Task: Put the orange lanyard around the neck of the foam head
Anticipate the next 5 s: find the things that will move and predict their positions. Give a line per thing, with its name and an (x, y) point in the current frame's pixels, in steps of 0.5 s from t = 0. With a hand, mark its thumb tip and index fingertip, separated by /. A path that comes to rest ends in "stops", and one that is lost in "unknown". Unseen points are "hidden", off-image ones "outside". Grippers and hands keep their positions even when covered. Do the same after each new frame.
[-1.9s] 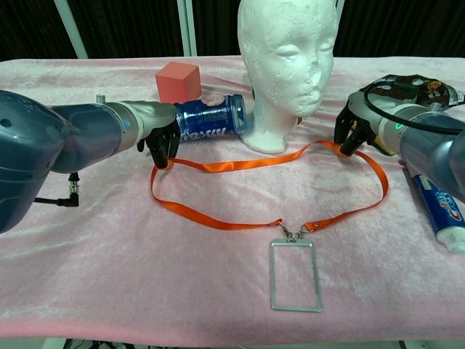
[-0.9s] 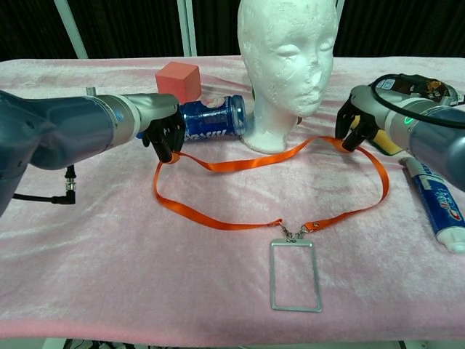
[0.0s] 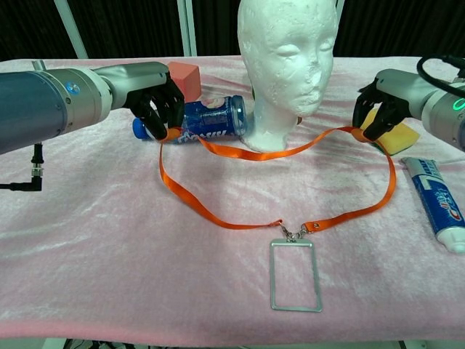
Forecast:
orange lanyard with badge holder: (279, 200) (282, 177) (290, 142) (298, 110) (298, 87) (293, 70) (289, 64) (284, 63) (275, 67) (267, 74) (264, 79)
left robot hand: (180, 132)/(177, 127) (191, 104)/(187, 99) (201, 68)/(197, 62) (208, 33)/(203, 26) (205, 8)/(201, 4) (201, 0)/(198, 0) outside outside outside (176, 4)/(172, 1) (173, 14)/(167, 9)
right robot hand: (352, 132)/(356, 127) (374, 81)/(379, 75) outside outside outside outside outside outside outside outside outside

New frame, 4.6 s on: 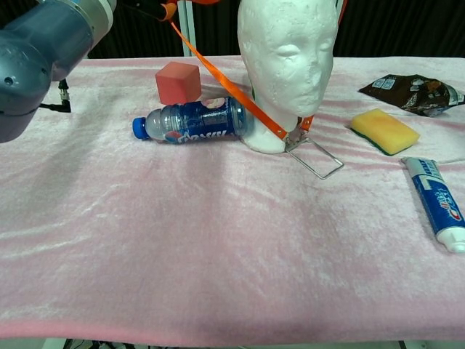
orange lanyard with badge holder: (266, 76) (263, 80) (261, 84) (265, 102) (269, 119) stops
left robot hand: (176, 6)/(171, 1) (172, 16)/(166, 11) (168, 24)/(162, 20) (177, 58)/(157, 28) (185, 62)/(157, 23) (170, 49)/(144, 11) (127, 46)/(106, 9) (26, 84)/(6, 44) outside outside outside
right robot hand: outside outside outside outside outside outside outside outside (454, 143)/(430, 133) (396, 154)/(369, 148) (353, 157)/(331, 155)

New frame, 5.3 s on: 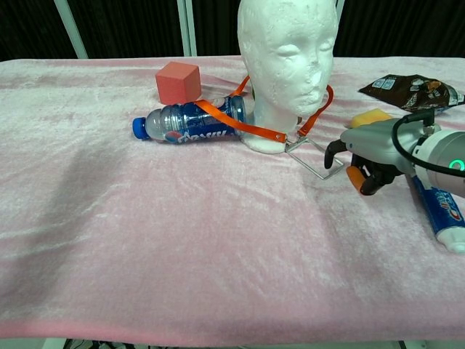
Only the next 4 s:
orange lanyard with badge holder: (270, 122) (270, 122) (272, 127) (275, 134) (279, 144) (284, 155) stops
right robot hand: (348, 168)/(328, 168) (344, 170)/(324, 172) (343, 182)/(324, 185) (342, 196)/(322, 202) (346, 218)/(323, 225) (358, 243)/(328, 239) (360, 249)/(322, 221) outside outside

